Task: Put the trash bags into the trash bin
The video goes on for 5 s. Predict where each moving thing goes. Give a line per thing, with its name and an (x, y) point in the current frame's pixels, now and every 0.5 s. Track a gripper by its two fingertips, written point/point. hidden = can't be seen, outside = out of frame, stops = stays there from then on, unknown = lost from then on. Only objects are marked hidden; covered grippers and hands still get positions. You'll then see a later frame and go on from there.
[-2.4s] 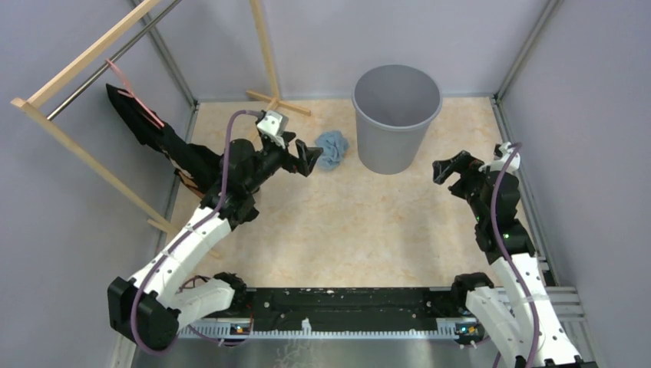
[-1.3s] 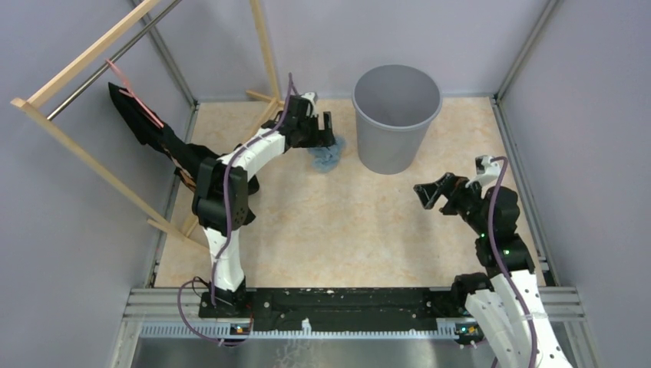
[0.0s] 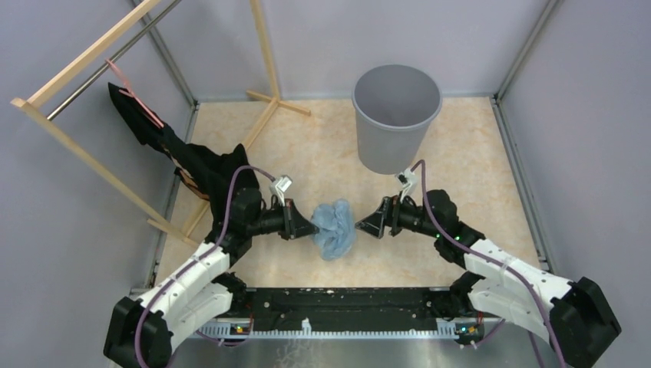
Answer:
light blue plastic trash bag: (334, 228) (347, 222) (361, 216) (366, 214) (365, 214) (359, 218) (354, 222) (353, 201) (335, 196) (324, 208) (322, 210)
robot's left gripper: (319, 229)/(319, 229) (330, 231)/(330, 231) (317, 221)/(317, 221) (314, 231)/(314, 231) (309, 230)/(325, 235) (336, 209)/(351, 212) (337, 208)/(353, 209) (339, 181)/(339, 181) (323, 169)/(323, 169) (321, 180)/(321, 180) (325, 184)/(325, 184)
robot's right gripper: (356, 224)/(369, 218) (357, 230)/(357, 230) (405, 208)/(405, 208) (421, 211)/(421, 211) (418, 206)/(418, 206) (387, 211)/(387, 211) (382, 216)/(382, 216) (399, 210)/(399, 210) (395, 205)/(400, 204) (364, 202)/(385, 187) (336, 200)/(339, 198)

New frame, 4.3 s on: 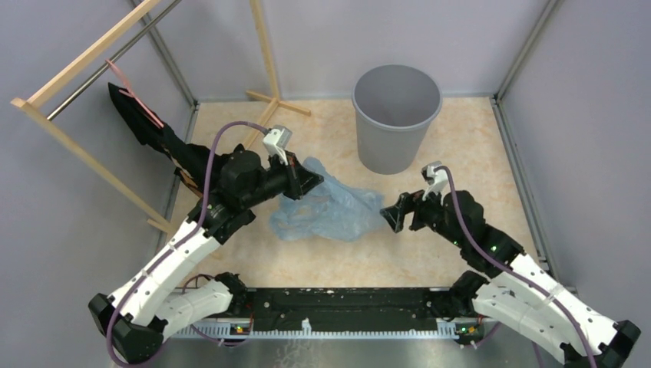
light blue plastic trash bag: (325, 206) (323, 209) (339, 215) (354, 219) (350, 215) (342, 206) (333, 217) (319, 235) (321, 244) (336, 241) (343, 162)
robot's left gripper: (322, 177)/(322, 177) (324, 182)/(324, 182) (306, 186)/(328, 193) (286, 209)/(311, 209) (311, 211)/(311, 211) (287, 180)/(287, 180) (297, 182)/(297, 182) (324, 197)/(324, 197) (339, 204)/(339, 204) (334, 192)/(334, 192) (295, 124)/(295, 124)
robot's right gripper: (381, 210)/(404, 200) (328, 217)/(346, 200) (361, 202)/(361, 202) (368, 218)/(368, 218) (372, 219)/(372, 219) (371, 213)/(373, 213) (367, 211)/(384, 207) (367, 211)/(384, 205) (361, 214)/(375, 215) (372, 210)/(373, 210) (383, 152)/(384, 151)

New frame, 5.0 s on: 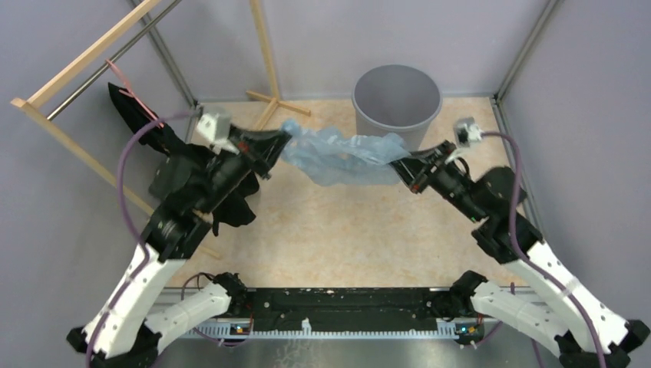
light blue plastic trash bag: (344, 157) (337, 154) (329, 183) (329, 197) (332, 193) (325, 191) (312, 194) (301, 204) (299, 208) (302, 208) (313, 201)
robot's left gripper: (292, 129)/(292, 129) (304, 185)/(304, 185) (298, 210)/(298, 210) (285, 194)/(285, 194) (291, 196)/(291, 196) (299, 192)/(299, 192) (269, 171)/(269, 171) (290, 174)/(290, 174) (296, 174)/(296, 174) (297, 177)/(297, 177) (290, 184)/(290, 184)
robot's right gripper: (385, 154)/(386, 154) (366, 196)/(366, 196) (364, 228)/(364, 228) (367, 203)/(370, 202) (370, 218)/(392, 213) (365, 210)/(388, 209) (379, 189)/(379, 189) (355, 229)/(364, 225) (334, 225)/(353, 225) (337, 211)/(340, 212) (359, 211)/(360, 211)

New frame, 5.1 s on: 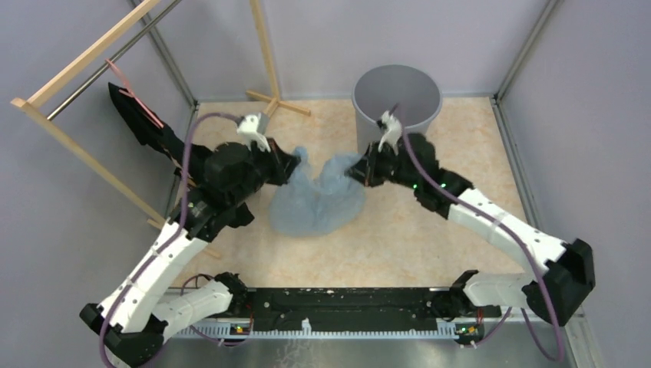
light blue plastic trash bag: (316, 198) (331, 171) (332, 192) (320, 198) (330, 164) (327, 196) (338, 199) (357, 205) (366, 209) (371, 209) (366, 210)
robot's left gripper: (298, 158)/(298, 158) (296, 205)/(296, 205) (268, 147)/(268, 147) (281, 183)/(281, 183) (287, 204)/(287, 204) (274, 146)/(274, 146) (299, 205)/(299, 205) (310, 189)/(312, 190) (301, 202)/(317, 207) (308, 206)/(328, 220) (323, 218)/(339, 239)
robot's right gripper: (346, 173)/(346, 173) (359, 236)/(359, 236) (371, 154)/(371, 154) (347, 212)/(347, 212) (359, 220)/(359, 220) (388, 159)/(388, 159) (389, 224)/(389, 224) (399, 203)/(399, 203) (402, 204)/(402, 204) (405, 206)/(405, 206) (396, 205)/(396, 205)

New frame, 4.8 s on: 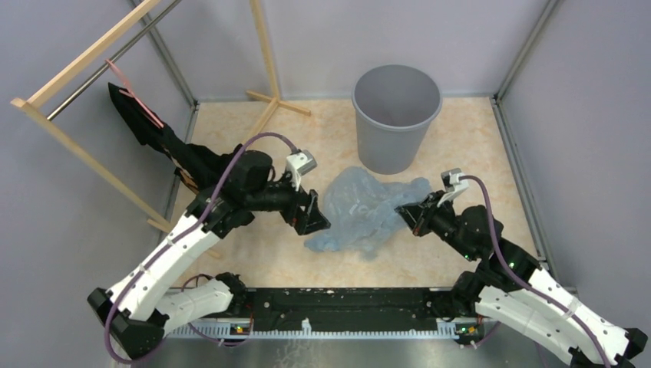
light blue plastic trash bag: (365, 210) (367, 208) (368, 207) (368, 207) (368, 208) (350, 199) (321, 161) (326, 172) (330, 203) stops
robot's left gripper: (314, 205)/(330, 224) (334, 237)/(348, 265) (332, 235)/(344, 266) (324, 236)/(338, 267) (319, 239)/(324, 247) (302, 219)/(302, 219) (265, 149)/(265, 149) (304, 217)/(304, 217) (276, 188)/(276, 188) (283, 193)/(283, 193) (291, 199)/(291, 199)
robot's right gripper: (397, 205)/(397, 205) (396, 204)/(396, 204) (399, 204)/(399, 204) (400, 204)/(400, 204) (402, 204)/(403, 204) (386, 232)/(386, 232) (375, 164)/(375, 164) (374, 231)/(374, 231) (373, 232)/(382, 228) (378, 194)/(406, 187) (416, 135)/(450, 142)

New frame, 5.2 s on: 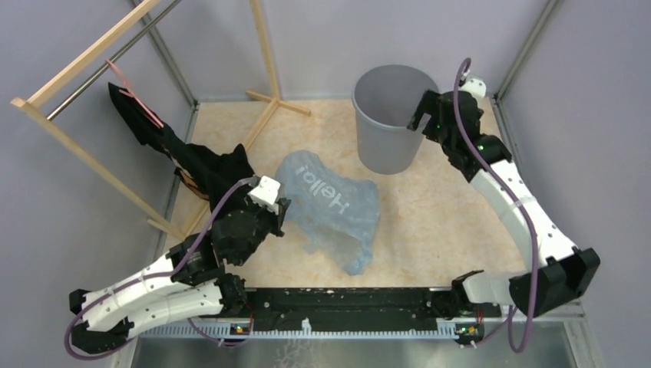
light blue plastic trash bag: (331, 207) (331, 209) (329, 212) (306, 217) (263, 218) (252, 202) (242, 172) (289, 144) (337, 123) (322, 113) (316, 127)
grey trash bin: (396, 118) (395, 118) (382, 125) (359, 151) (339, 174) (342, 177) (347, 176) stops
robot's left gripper: (290, 200)/(290, 200) (290, 202)/(290, 202) (285, 201)/(285, 201) (256, 187)/(256, 187) (228, 150)/(228, 150) (206, 114)/(206, 114) (197, 70)/(197, 70) (251, 29)/(251, 29) (285, 12)/(285, 12) (303, 11)/(303, 11) (317, 22)/(317, 22)
robot's right gripper: (415, 116)/(447, 128) (415, 115)/(436, 126) (419, 126)/(423, 128) (400, 145)/(402, 145) (377, 161)/(382, 159) (379, 159)/(380, 159) (385, 162)/(395, 159) (380, 158)/(409, 151) (379, 180)/(396, 151) (346, 193)/(356, 170) (323, 194)/(345, 177)

